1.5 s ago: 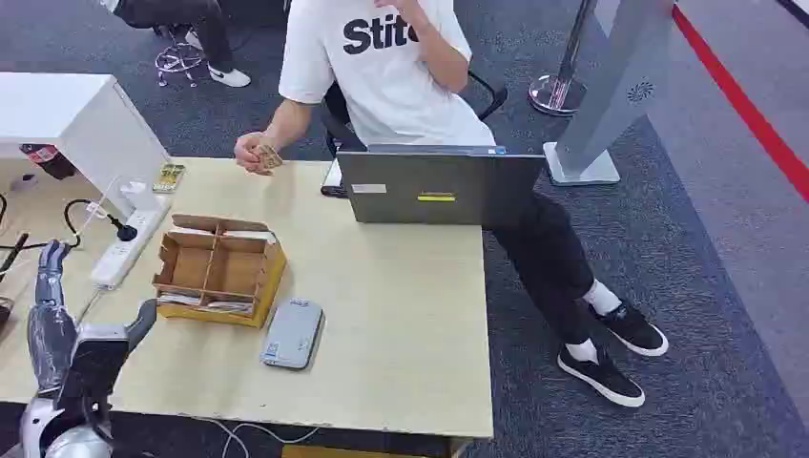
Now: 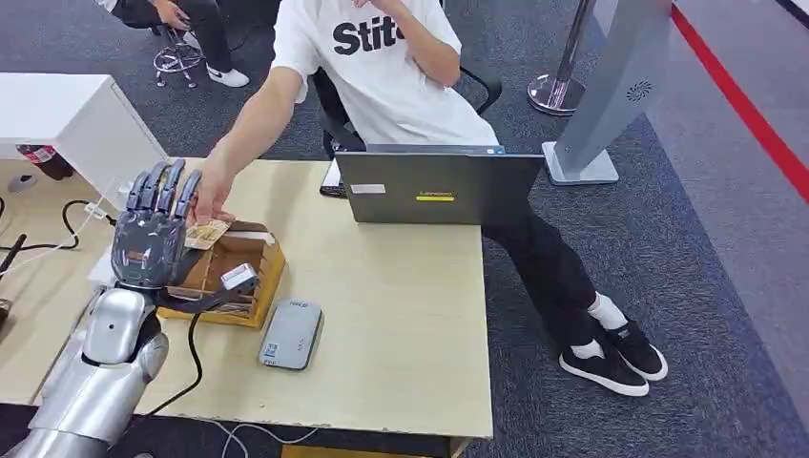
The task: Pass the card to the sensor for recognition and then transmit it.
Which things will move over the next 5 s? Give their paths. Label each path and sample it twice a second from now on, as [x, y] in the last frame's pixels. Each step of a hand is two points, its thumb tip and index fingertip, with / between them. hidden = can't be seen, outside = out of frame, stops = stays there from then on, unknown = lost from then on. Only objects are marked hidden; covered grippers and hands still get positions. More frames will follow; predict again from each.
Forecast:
yellow printed card: [207, 233] [210, 231] [223, 239] [278, 291] [297, 311] [306, 316] [290, 289] [252, 239] [233, 221] [254, 213] [288, 212]
robot hand: [202, 251]/[197, 173] [204, 243]/[200, 200] [219, 247]/[215, 231] [283, 301]/[276, 280] [302, 319]/[299, 299] [306, 323]/[305, 304] [291, 294]/[290, 277] [252, 242]/[251, 227] [228, 226]/[225, 211] [231, 239]/[226, 201] [232, 293]/[236, 228]
human hand on the left: [202, 221]/[229, 220] [202, 219]/[222, 219] [206, 213]/[222, 216] [233, 194]/[243, 200] [234, 196]/[245, 205] [234, 199]/[247, 208] [238, 201]/[251, 210] [237, 205]/[251, 213] [231, 208]/[244, 216] [249, 214]/[257, 221] [282, 222]/[282, 232]
human hand on the right: [367, 0]/[355, 4] [364, 1]/[354, 5] [361, 1]/[351, 7] [352, 2]/[342, 12] [352, 2]/[343, 11] [353, 1]/[344, 10] [357, 2]/[349, 11] [377, 15]/[369, 25] [397, 19]/[387, 29] [392, 0]/[382, 4] outside
background person's hand: [187, 18]/[185, 29] [170, 35]/[166, 45] [157, 49]/[152, 58] [164, 47]/[158, 56] [168, 48]/[164, 57] stops

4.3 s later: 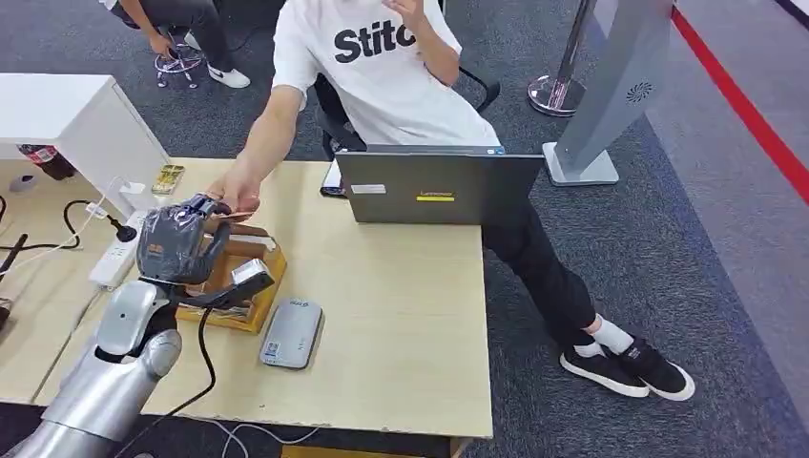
yellow printed card: [233, 215] [287, 209] [291, 216] [292, 218] [293, 219] [293, 219] [293, 219] [293, 219] [293, 221] [292, 225] [289, 228]
robot hand: [226, 224]/[222, 206] [238, 261]/[231, 192] [224, 342]/[244, 281] [198, 340]/[219, 279] [179, 338]/[201, 277] [191, 332]/[210, 271] [207, 330]/[222, 275] [218, 323]/[229, 277] [211, 302]/[212, 274] [192, 260]/[189, 245] [170, 215]/[167, 200]
human hand on the left: [231, 210]/[243, 216] [276, 219]/[278, 229] [292, 226]/[287, 237] [296, 228]/[291, 238] [298, 229]/[295, 239] [298, 230]/[295, 241] [299, 231]/[295, 241] [299, 231]/[295, 242] [296, 231]/[294, 241] [248, 220]/[250, 232] [176, 200]/[182, 214]
human hand on the right: [392, 0]/[382, 4] outside outside outside outside [437, 121]/[440, 133] [432, 130]/[434, 142] [427, 137]/[430, 149] stops

